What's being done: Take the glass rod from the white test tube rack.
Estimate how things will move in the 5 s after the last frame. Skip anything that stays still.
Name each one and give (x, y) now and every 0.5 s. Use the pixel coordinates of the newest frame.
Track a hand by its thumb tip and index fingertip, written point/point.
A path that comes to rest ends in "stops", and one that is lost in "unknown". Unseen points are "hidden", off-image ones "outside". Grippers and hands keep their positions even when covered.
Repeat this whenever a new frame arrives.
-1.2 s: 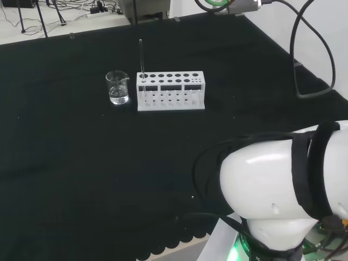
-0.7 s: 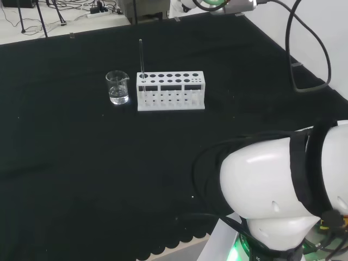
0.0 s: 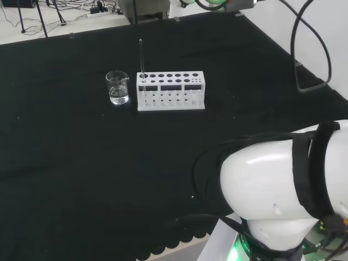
white robot hand: (182, 4)/(175, 2) (166, 21)/(158, 17) (150, 30)/(142, 27) (139, 39)/(132, 36) (137, 46)/(130, 43) (140, 49)/(133, 46) (142, 52)/(136, 49) (143, 53)/(137, 51) (144, 54)/(139, 52) stops

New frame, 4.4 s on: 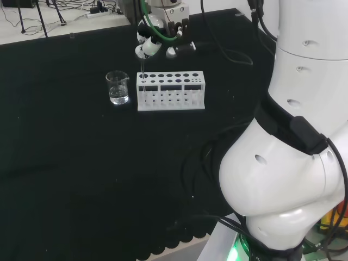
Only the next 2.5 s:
clear glass rod: (143, 72) (143, 72) (143, 72) (143, 72) (143, 64) (143, 47)
white robot hand: (145, 55)/(140, 53) (144, 55)/(139, 53) (144, 56)/(139, 53) (143, 55)/(139, 52) (145, 48)/(141, 45) (145, 31)/(140, 28)

